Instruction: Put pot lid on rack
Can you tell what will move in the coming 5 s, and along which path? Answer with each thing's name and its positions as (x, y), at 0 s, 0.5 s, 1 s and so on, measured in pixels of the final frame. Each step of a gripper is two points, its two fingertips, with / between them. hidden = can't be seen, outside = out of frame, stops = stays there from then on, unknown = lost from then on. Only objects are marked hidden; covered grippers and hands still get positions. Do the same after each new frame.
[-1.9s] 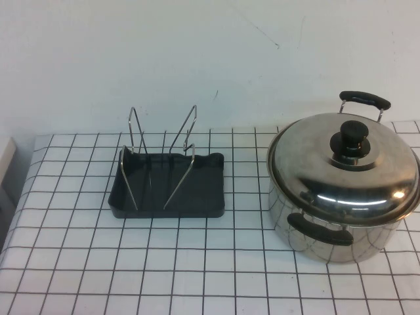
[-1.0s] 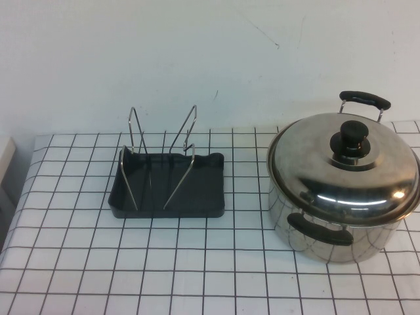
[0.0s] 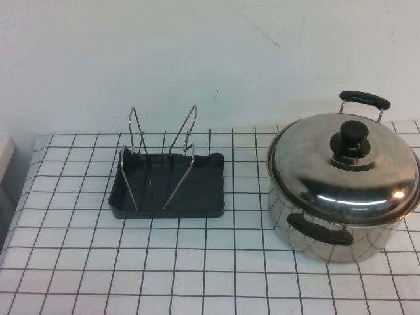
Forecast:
steel pot lid with black knob: (346, 165) (346, 165) (346, 165) (346, 165) (346, 165) (346, 165) (346, 165) (346, 165) (350, 163) (347, 135) (313, 125)
robot's right gripper: outside outside outside outside outside outside (358, 117)/(372, 102) (327, 125)/(349, 102) (323, 133)/(337, 119) (338, 105)/(353, 94) (311, 71)/(326, 52)

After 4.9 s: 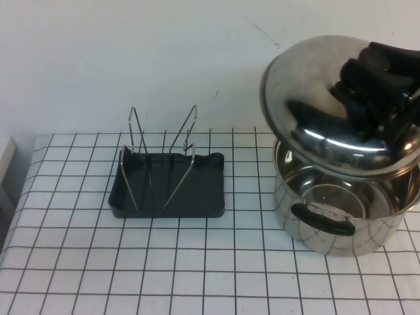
steel pot lid with black knob: (345, 107) (186, 197) (140, 245) (93, 259) (71, 253) (114, 157) (142, 105) (149, 117) (159, 130) (162, 136) (159, 136)
robot's left gripper: outside outside (55, 257)/(15, 239) (55, 262)/(50, 259) (42, 239)/(40, 238) (110, 96)/(113, 94) (152, 78)/(154, 76) (164, 92)/(166, 91) (176, 111)/(178, 110) (179, 120)/(191, 117) (148, 120)/(170, 111)
robot's right gripper: (336, 63)/(353, 48) (186, 151)/(197, 114) (133, 196)/(144, 159) (111, 220)/(123, 186) (119, 187)/(143, 142) (220, 98)/(221, 87) (175, 257)/(175, 256) (168, 237)/(168, 237) (164, 221)/(164, 221) (164, 221)/(164, 221) (163, 226)/(163, 225)

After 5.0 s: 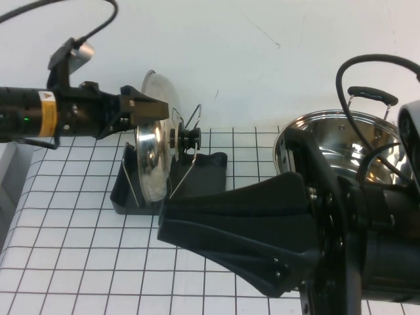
robot's left gripper: (148, 120)/(170, 111) (143, 69)/(150, 69) outside outside outside (57, 108)/(57, 108) (102, 127)/(102, 127) (101, 127)/(101, 127) outside outside outside
robot's right gripper: (163, 226)/(163, 225) (189, 143)/(190, 143) outside outside outside outside outside outside stops

